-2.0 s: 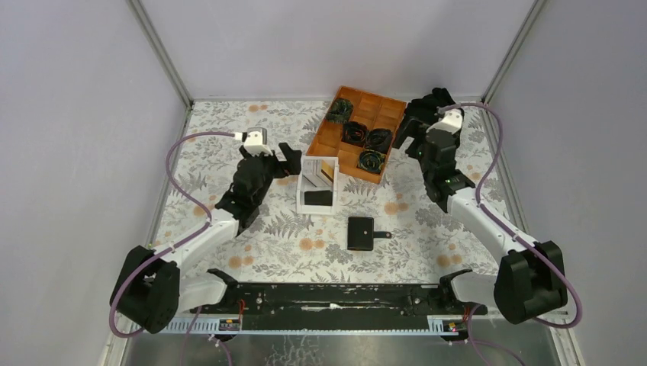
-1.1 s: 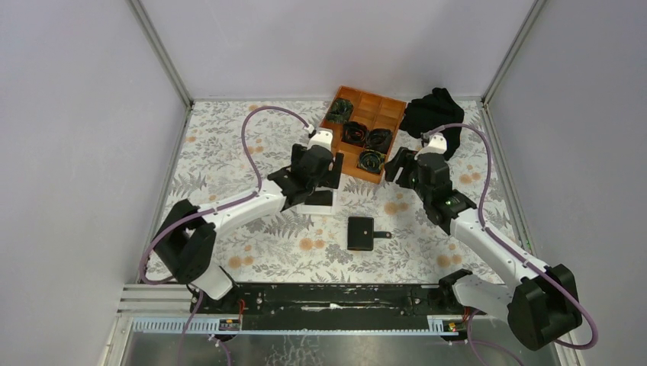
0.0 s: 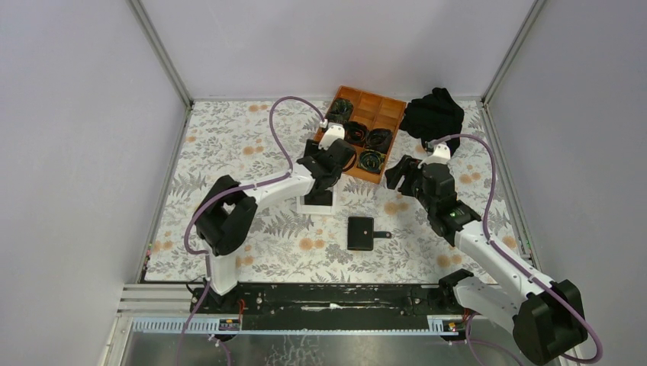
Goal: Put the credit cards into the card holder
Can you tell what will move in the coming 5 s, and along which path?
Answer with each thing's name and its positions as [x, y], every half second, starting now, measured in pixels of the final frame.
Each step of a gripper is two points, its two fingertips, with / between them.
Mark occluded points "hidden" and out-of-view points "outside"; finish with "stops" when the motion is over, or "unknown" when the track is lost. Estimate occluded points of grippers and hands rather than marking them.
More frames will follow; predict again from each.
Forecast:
robot's left gripper: [306, 160]/[326, 163] [305, 162]/[320, 165] [306, 162]/[319, 164] [304, 161]/[320, 163] [302, 161]/[324, 164] [300, 164]/[320, 167] [301, 164]/[318, 166] [302, 163]/[314, 165] [296, 162]/[316, 165] [295, 163]/[316, 166] [301, 161]/[310, 162]

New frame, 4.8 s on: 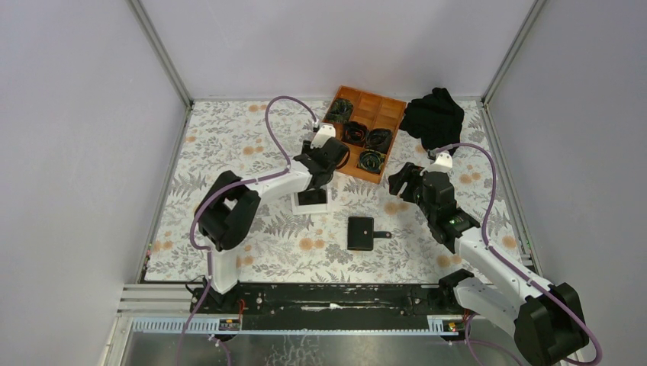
gold credit card with black stripe: hidden hidden hidden hidden [320, 177] [325, 190] [329, 203] [334, 219] [338, 228] stops
robot's left gripper: [300, 161]/[310, 162] [304, 161]/[309, 161] [307, 162]/[309, 162] [310, 161]/[310, 161] [313, 160]/[313, 160] [309, 151]/[309, 151] [318, 180]/[318, 180] [331, 207]/[331, 207] [335, 213]/[335, 213] stops
robot's right gripper: [390, 177]/[408, 181] [390, 177]/[408, 181] [390, 178]/[408, 182] [390, 179]/[408, 183] [390, 179]/[408, 183] [382, 183]/[399, 184] [368, 191]/[381, 185] [358, 212]/[363, 201] [351, 230]/[353, 219] [342, 236]/[342, 232] [342, 233]/[342, 230]

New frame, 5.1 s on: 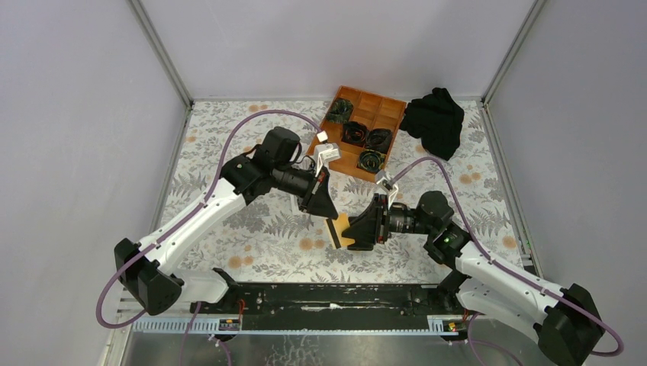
gold credit card with black stripe: [340, 231] [342, 228] [349, 216] [374, 219] [389, 225] [383, 228] [381, 230] [380, 229] [379, 231] stops
robot's left gripper: [337, 214]/[337, 214] [336, 208]/[339, 214] [309, 187]/[323, 190] [324, 212]/[338, 216] [328, 222]/[342, 226] [328, 226]/[341, 230] [329, 229]/[342, 233] stops
robot's right gripper: [342, 233]/[342, 230] [342, 232]/[342, 232] [352, 214]/[352, 214] [385, 210]/[385, 210] [388, 227]/[388, 227] [381, 230]/[381, 230] [379, 232]/[379, 232] stops

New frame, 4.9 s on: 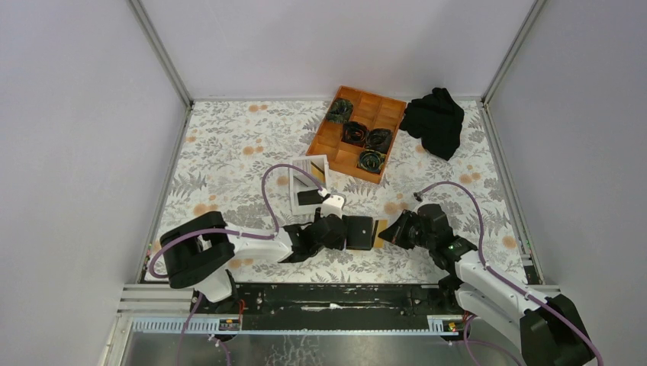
black card holder: [359, 233] [360, 233] [361, 233] [362, 232] [368, 230] [372, 229] [368, 227] [353, 223] [347, 223] [345, 224] [343, 226]
robot's left gripper: [332, 229]/[345, 233] [332, 228]/[346, 232] [335, 230]/[348, 234] [341, 232]/[353, 236] [351, 232]/[362, 236] [353, 229]/[364, 233] [349, 230]/[360, 234] [322, 245]/[336, 249] [320, 236]/[335, 238] [325, 231]/[340, 233] [326, 229]/[341, 230]
robot's right gripper: [380, 234]/[380, 234] [377, 237]/[377, 237] [375, 237]/[375, 237] [375, 236]/[375, 236] [372, 231]/[372, 231] [369, 232]/[369, 232] [365, 230]/[365, 230] [356, 228]/[356, 228] stops

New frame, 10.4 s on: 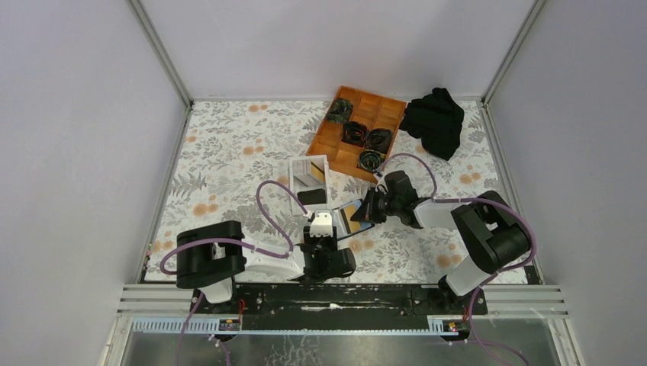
gold credit card with black stripe: [351, 218] [353, 221] [355, 222] [355, 222] [357, 222] [359, 222] [355, 220] [355, 222] [357, 227] [361, 228] [367, 227]
robot's right gripper: [352, 219]/[352, 219] [353, 220]/[353, 220] [355, 224]/[355, 224] [354, 224]/[354, 224] [356, 222]/[356, 222] [357, 223]/[357, 223] [355, 223]/[355, 223] [352, 221]/[352, 221] [356, 228]/[356, 228] [363, 229]/[363, 229] [365, 229]/[365, 229]

